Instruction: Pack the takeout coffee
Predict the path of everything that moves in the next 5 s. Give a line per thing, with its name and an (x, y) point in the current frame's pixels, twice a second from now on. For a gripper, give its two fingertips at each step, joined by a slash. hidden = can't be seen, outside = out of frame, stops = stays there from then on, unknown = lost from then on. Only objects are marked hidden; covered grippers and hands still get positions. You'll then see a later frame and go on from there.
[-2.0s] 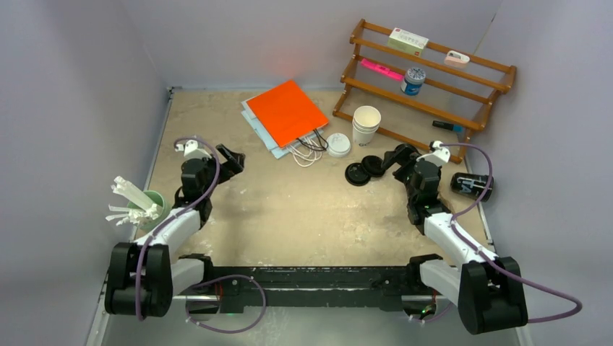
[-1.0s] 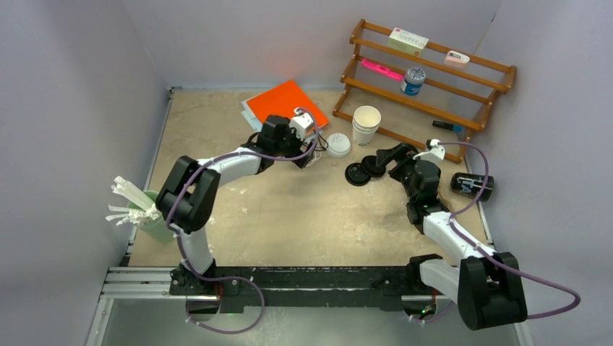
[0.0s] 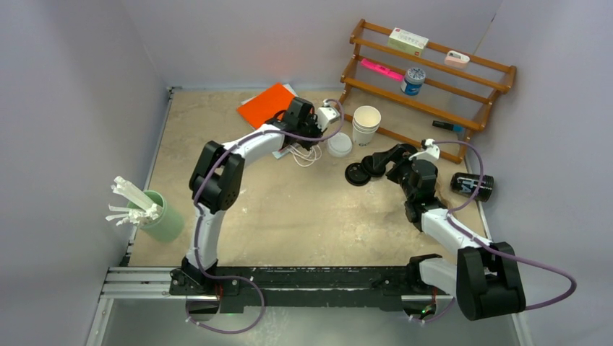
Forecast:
orange paper bag: (276, 115) (274, 140) (286, 165) (293, 176) (297, 178) (298, 182) stops
robot's left gripper: (317, 142)/(318, 143) (315, 138)/(316, 139) (323, 176)/(324, 177) (332, 177)/(332, 177) (337, 183)/(337, 183) (335, 181)/(337, 184) (332, 184)/(332, 185) (305, 171)/(321, 183) (266, 166)/(293, 170) (265, 167)/(292, 171) (281, 170)/(304, 178)
robot's right gripper: (375, 153)/(393, 163) (347, 152)/(363, 155) (346, 157)/(352, 159) (345, 166)/(350, 172) (339, 170)/(343, 176) (340, 173)/(340, 173) (342, 177)/(350, 183) (346, 189)/(357, 194) (346, 189)/(355, 191) (347, 194)/(354, 195) (351, 185)/(351, 185)

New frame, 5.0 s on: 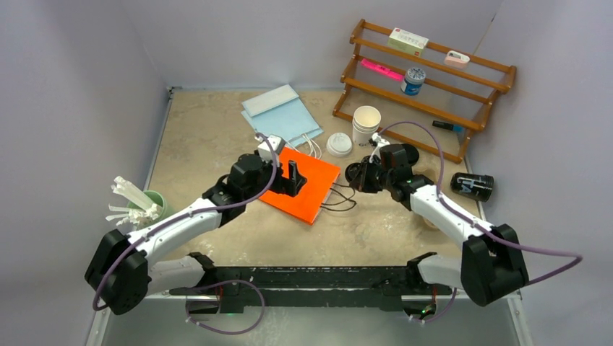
orange paper bag: (298, 184) (294, 181) (295, 174) (298, 165) (296, 173) (296, 178) (293, 183) (285, 190) stops
robot's left gripper: (283, 170)/(305, 180) (311, 188)/(332, 209) (300, 194)/(319, 213) (307, 196)/(308, 197) (307, 192)/(309, 193) (315, 196)/(316, 197) (321, 200)/(322, 201) (324, 199)/(325, 201) (322, 199)/(334, 213) (324, 209)/(330, 218) (337, 211)/(340, 219)
robot's right gripper: (350, 184)/(350, 184) (347, 181)/(347, 181) (346, 179)/(346, 179) (345, 173)/(346, 173) (337, 167)/(349, 174) (332, 167)/(342, 175) (327, 172)/(336, 180) (330, 176)/(330, 176) (333, 178)/(333, 178) (359, 188)/(360, 188) (366, 189)/(369, 190)

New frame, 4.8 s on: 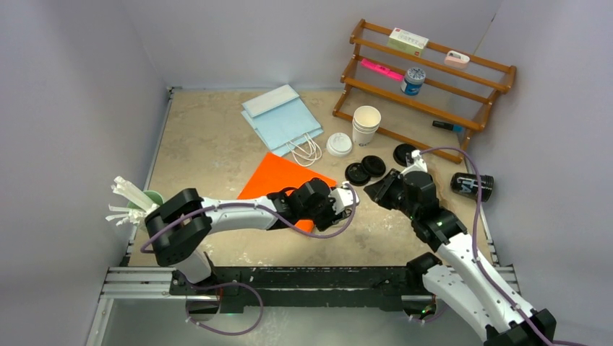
orange paper bag: (285, 192) (285, 193) (288, 193) (289, 194) (289, 196) (289, 197) (290, 201) (298, 201) (302, 203) (310, 204) (317, 194)
robot's left gripper: (333, 209)/(337, 221) (337, 216)/(338, 219) (340, 208)/(340, 209) (340, 207)/(340, 209) (340, 206)/(341, 210) (338, 203)/(341, 209) (337, 210)/(338, 211) (340, 203)/(341, 204) (342, 206)/(343, 208) (348, 205)/(349, 207) (292, 165)/(311, 178)
robot's right gripper: (365, 188)/(368, 189) (366, 189)/(369, 190) (357, 194)/(360, 196) (340, 188)/(349, 193) (343, 190)/(343, 190) (343, 190)/(343, 190) (337, 184)/(348, 193) (332, 185)/(343, 198) (330, 184)/(337, 193) (333, 188)/(333, 189) (339, 179)/(339, 179)

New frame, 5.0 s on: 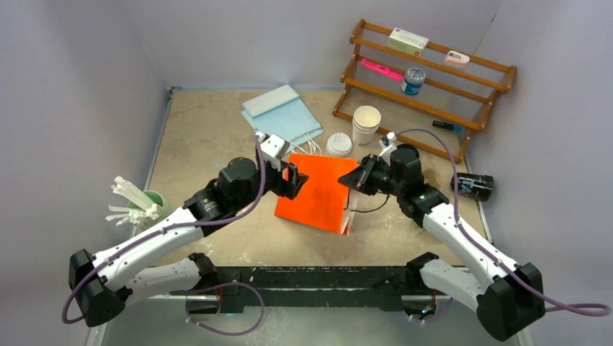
orange paper bag: (317, 193) (323, 190) (327, 188) (328, 186) (336, 184) (314, 154) (315, 168) (319, 175) (316, 177) (313, 179) (306, 177)
robot's left gripper: (289, 165)/(308, 177) (311, 202)/(328, 224) (327, 200)/(348, 219) (339, 192)/(354, 202) (335, 184)/(337, 185) (300, 158)/(302, 158) (300, 171)/(301, 172) (308, 178)/(309, 178) (306, 176)/(307, 177) (297, 173)/(298, 173) (276, 164)/(278, 164)
robot's right gripper: (339, 179)/(339, 179) (346, 177)/(346, 177) (349, 176)/(349, 176) (349, 175)/(349, 175) (351, 164)/(356, 170) (381, 130)/(400, 136) (344, 183)/(358, 184) (336, 179)/(344, 181) (338, 182)/(342, 182) (341, 187)/(341, 187) (343, 199)/(343, 199)

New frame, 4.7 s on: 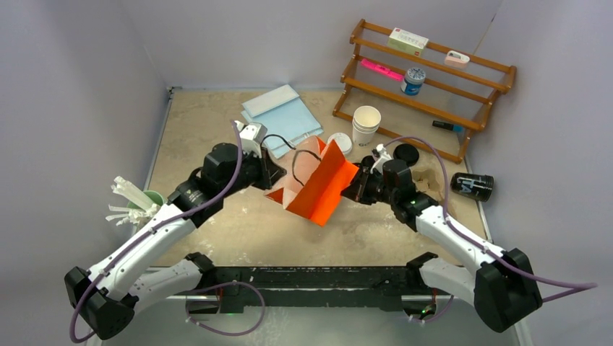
orange paper bag: (311, 180) (301, 174) (291, 169) (290, 166) (289, 162) (285, 159) (274, 157) (261, 154) (246, 159) (241, 160) (240, 160)
robot's left gripper: (283, 169)/(285, 170) (273, 163)/(274, 163) (271, 158)/(272, 159) (271, 155)/(272, 156) (271, 154)/(272, 154) (265, 151)/(267, 151) (246, 145)/(248, 145) (243, 143)/(244, 143) (227, 139)/(248, 140) (206, 108)/(235, 110) (300, 137)/(318, 147)
robot's right gripper: (342, 192)/(342, 192) (343, 205)/(343, 205) (344, 203)/(349, 204) (338, 162)/(352, 164) (301, 162)/(318, 166) (303, 154)/(312, 159) (324, 157)/(324, 157) (334, 161)/(342, 163) (342, 169)/(354, 172) (382, 178)/(393, 185) (430, 184)/(440, 198)

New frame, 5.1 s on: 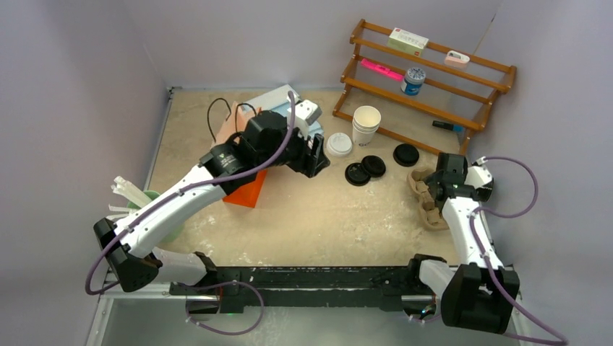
brown cardboard cup carrier: (429, 198) (429, 198) (413, 193) (374, 200) (368, 207) (365, 213) (365, 214) (365, 214) (362, 211) stops
robot's left gripper: (311, 149)/(328, 161) (319, 162)/(333, 172) (321, 169)/(336, 179) (324, 182)/(336, 190) (317, 201)/(323, 204) (312, 205)/(317, 207) (309, 204)/(315, 206) (307, 204)/(313, 205) (308, 202)/(314, 204) (311, 211)/(316, 213) (317, 210)/(320, 211)
robot's right gripper: (433, 183)/(444, 201) (431, 193)/(435, 200) (416, 189)/(424, 197) (364, 200)/(373, 202) (342, 203)/(350, 201) (323, 213)/(329, 210) (325, 209)/(333, 204) (326, 211)/(331, 208) (328, 209)/(330, 208) stops

